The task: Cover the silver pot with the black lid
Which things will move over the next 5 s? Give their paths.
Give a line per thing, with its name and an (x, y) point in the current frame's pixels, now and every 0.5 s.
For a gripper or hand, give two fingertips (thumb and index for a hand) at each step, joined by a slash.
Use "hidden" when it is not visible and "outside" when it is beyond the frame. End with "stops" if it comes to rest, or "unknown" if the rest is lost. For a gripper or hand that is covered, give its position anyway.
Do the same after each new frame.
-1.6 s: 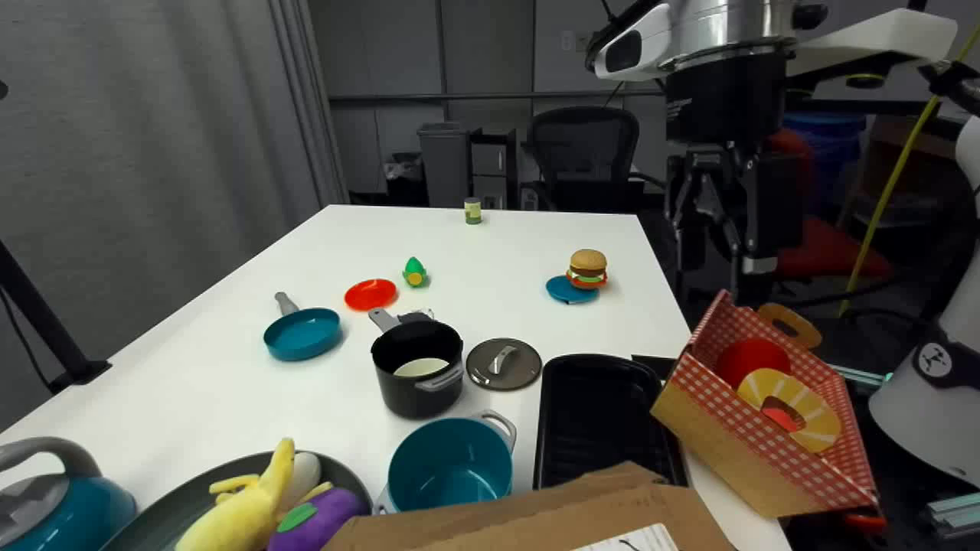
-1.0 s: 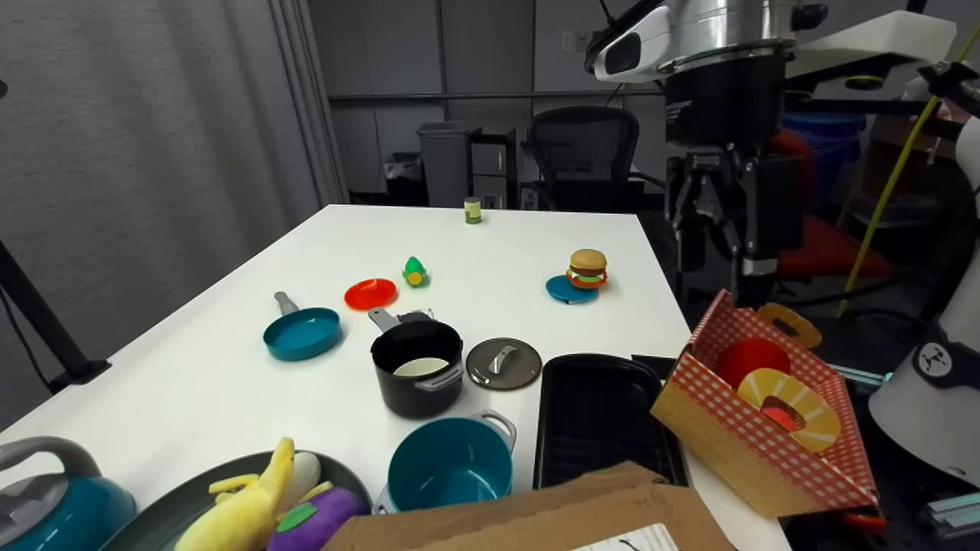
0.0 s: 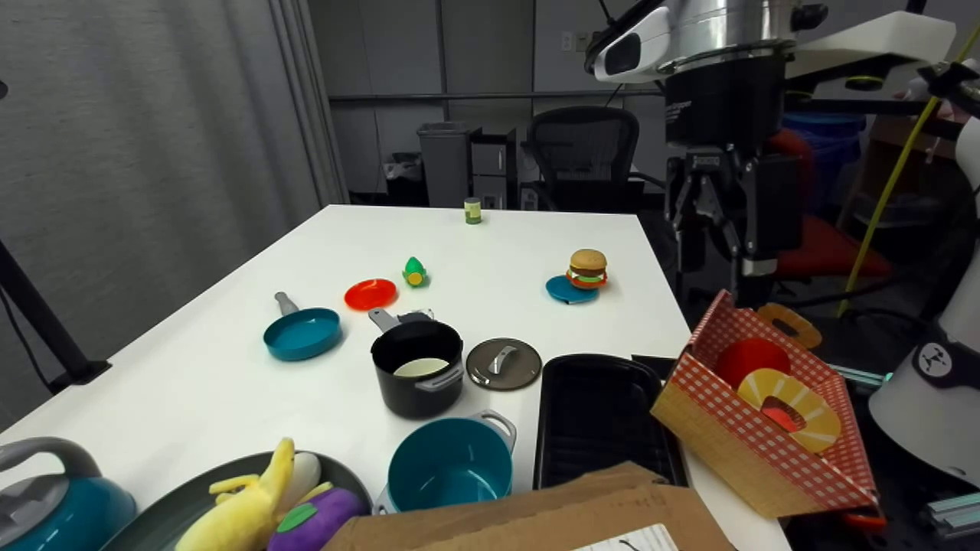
human hand on the left: outside outside outside (858, 124)/(847, 135) (835, 130)/(821, 145) (829, 138)/(808, 152) (828, 147)/(805, 162) (826, 158)/(803, 172) (818, 168)/(795, 183) (814, 176)/(786, 191) (818, 181)/(791, 195)
human hand on the right: outside outside outside outside outside (919, 143)/(895, 161) (916, 155)/(889, 173) (912, 169)/(885, 185) (907, 180)/(880, 192) (903, 188)/(875, 200) (900, 193)/(873, 205)
gripper: (691, 270)/(742, 304) (691, 271)/(742, 305) (685, 273)/(732, 308) (642, 263)/(677, 297) (586, 255)/(614, 288) (539, 272)/(571, 307) (513, 285)/(551, 316) (510, 298)/(557, 321) (493, 311)/(544, 330) (477, 329)/(528, 347) (469, 337)/(521, 355)

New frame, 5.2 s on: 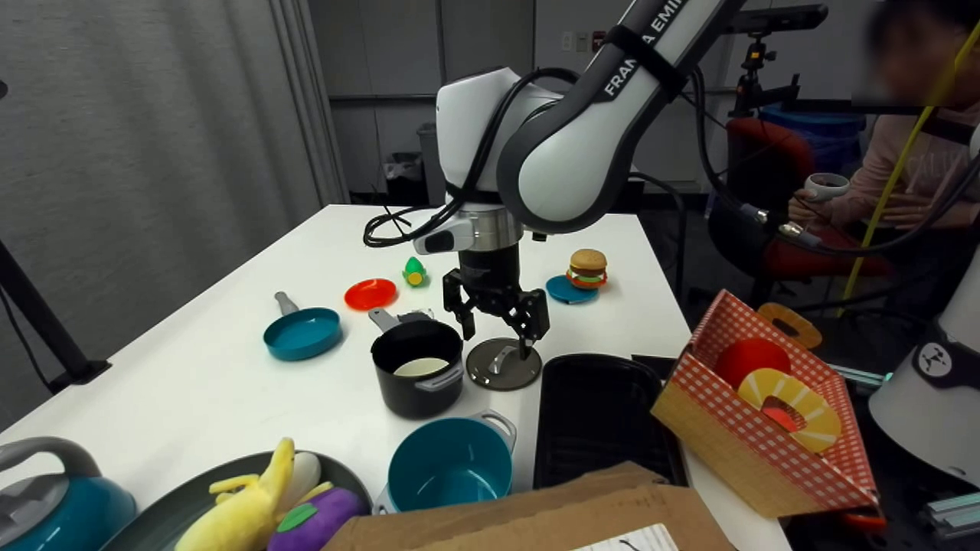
glass lid with black rim: (504, 363) (504, 363) (509, 365) (509, 366) (507, 365) (497, 351) (487, 335) (475, 331) (462, 330) (435, 316) (411, 302)
human hand on the left: (822, 184)/(795, 196) (827, 189)/(800, 202) (823, 193)/(797, 208) (824, 186)/(797, 200) (828, 168)/(801, 180) (836, 143)/(807, 152) (832, 134)/(804, 145) (817, 132)/(789, 142) (801, 131)/(772, 141) (792, 136)/(764, 145) (787, 142)/(761, 153)
human hand on the right: (899, 194)/(873, 207) (899, 197)/(871, 210) (898, 200)/(870, 212) (898, 195)/(871, 208) (902, 181)/(876, 194) (926, 205)/(900, 224) (935, 220)/(910, 234) outside outside outside outside
gripper: (471, 336)/(523, 354) (485, 344)/(529, 359) (496, 354)/(530, 364) (504, 357)/(513, 360) (504, 357)/(513, 359) (492, 342)/(501, 346) (482, 323)/(491, 327) (476, 318)/(485, 322) (459, 321)/(468, 326) (432, 311)/(440, 317) (410, 288)/(415, 294)

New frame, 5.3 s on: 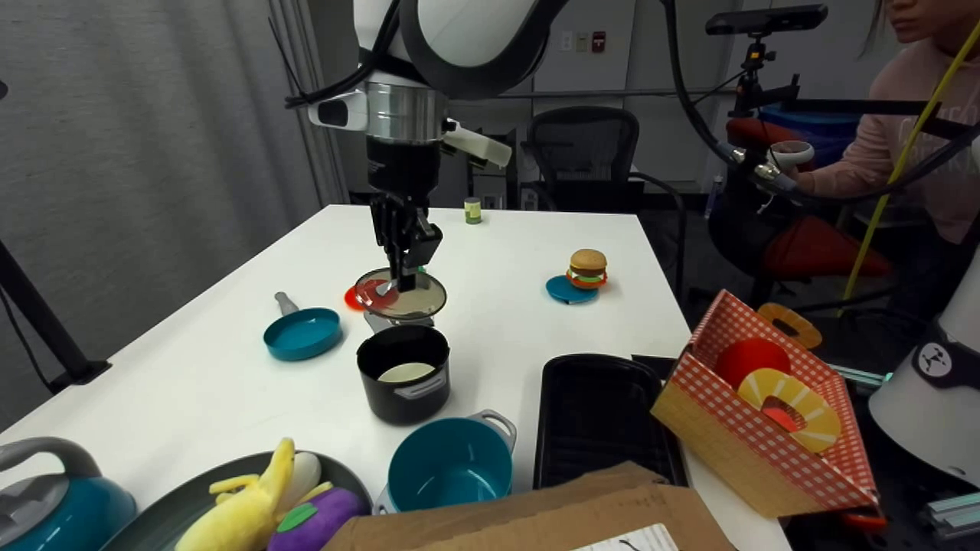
glass lid with black rim: (400, 292) (398, 289) (407, 288) (414, 286) (421, 286) (438, 313) (457, 330) (478, 333) (499, 337) (485, 349) (437, 367)
human hand on the left: (792, 150)/(767, 164) (797, 159)/(771, 177) (810, 167)/(781, 185) (820, 175)/(791, 193) (831, 179)/(802, 199) (853, 163)/(822, 180) (858, 151)/(827, 166) (840, 144)/(809, 161) (821, 138)/(791, 156) (799, 138)/(769, 154) (776, 146)/(747, 155)
gripper: (400, 282)/(406, 287) (399, 278)/(404, 284) (406, 276)/(412, 281) (412, 275)/(418, 279) (419, 276)/(425, 280) (423, 274)/(431, 277) (480, 364)/(489, 368) (531, 369)/(542, 373) (526, 335)/(537, 340) (483, 323)/(492, 329) (433, 356)/(440, 363)

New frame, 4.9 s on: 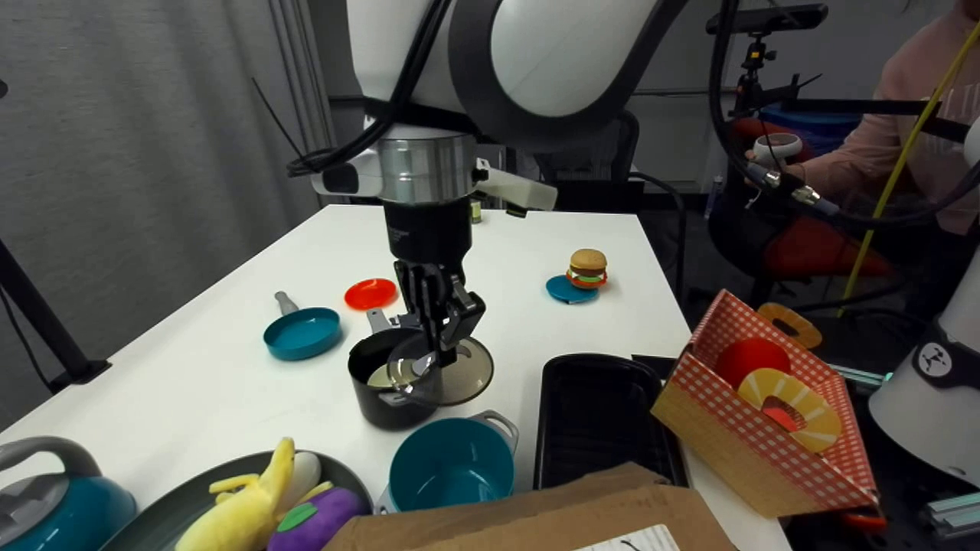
glass lid with black rim: (439, 369) (418, 359) (397, 348) (390, 350) (392, 358) stops
human hand on the left: (776, 145)/(747, 155) (771, 150)/(743, 159) (766, 154)/(738, 164) (763, 158)/(734, 167) (761, 161)/(730, 170) (768, 155)/(738, 164) (804, 131)/(777, 144) (855, 98)/(829, 112) (913, 80)/(884, 90) outside outside
gripper: (439, 353)/(446, 360) (409, 359)/(415, 367) (390, 333)/(394, 340) (389, 336)/(393, 343) (385, 339)/(392, 352) (381, 336)/(399, 374) (380, 341)/(401, 386) (393, 306)/(417, 347) (450, 211)/(485, 240) (543, 238)/(601, 263) (585, 296)/(645, 336)

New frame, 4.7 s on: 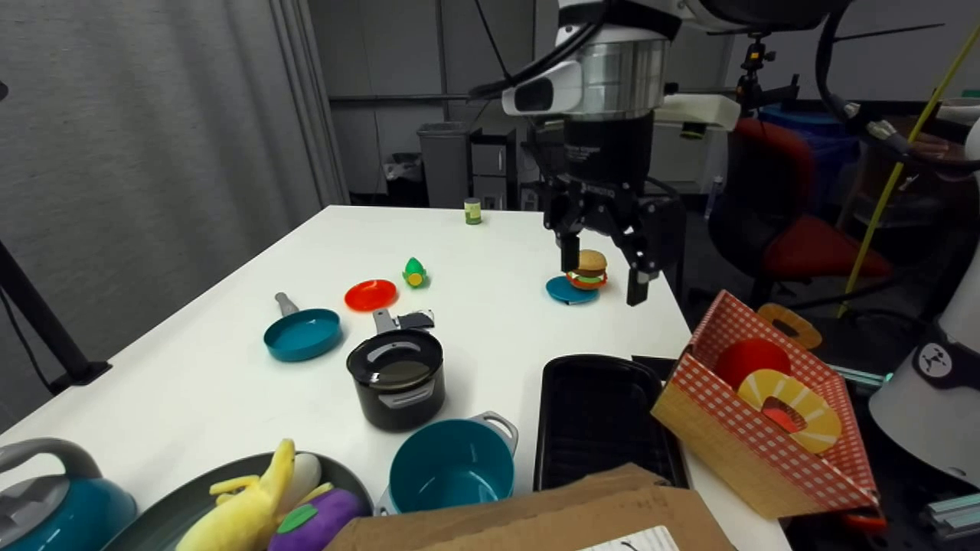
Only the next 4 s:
gripper: (571, 268)/(632, 299) (591, 308)/(650, 354) (589, 283)/(640, 332) (584, 251)/(627, 295) (588, 238)/(630, 278) stops

